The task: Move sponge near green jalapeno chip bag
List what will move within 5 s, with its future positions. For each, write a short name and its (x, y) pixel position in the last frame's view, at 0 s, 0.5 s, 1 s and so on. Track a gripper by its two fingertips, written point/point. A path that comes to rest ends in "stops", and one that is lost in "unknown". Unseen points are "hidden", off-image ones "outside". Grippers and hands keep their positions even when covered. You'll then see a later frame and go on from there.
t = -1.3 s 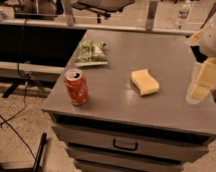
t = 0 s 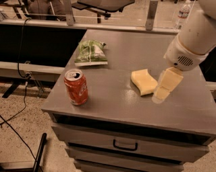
yellow sponge: (145, 82) (145, 82) (145, 82) (143, 84) (142, 83) (142, 79) (136, 67) (131, 55) (130, 52) (129, 52) (127, 52)
robot gripper with yellow fingers: (156, 100)/(165, 57) (150, 102)/(159, 64) (144, 104)/(153, 72) (144, 100)/(150, 77) (144, 96)/(147, 82) (143, 92)/(146, 83) (138, 78)/(140, 70) (134, 66)/(136, 58) (132, 62)/(134, 55) (129, 62)/(132, 54) (126, 62)/(129, 54)

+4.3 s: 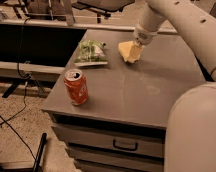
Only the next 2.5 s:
yellow sponge: (129, 51) (127, 52) (125, 52) (124, 53) (125, 54) (125, 55)
robot gripper with yellow fingers: (130, 61)/(132, 54) (127, 62)/(130, 54) (124, 62)/(128, 54) (123, 63)/(128, 52) (124, 63)/(133, 46) (125, 63)/(137, 40)

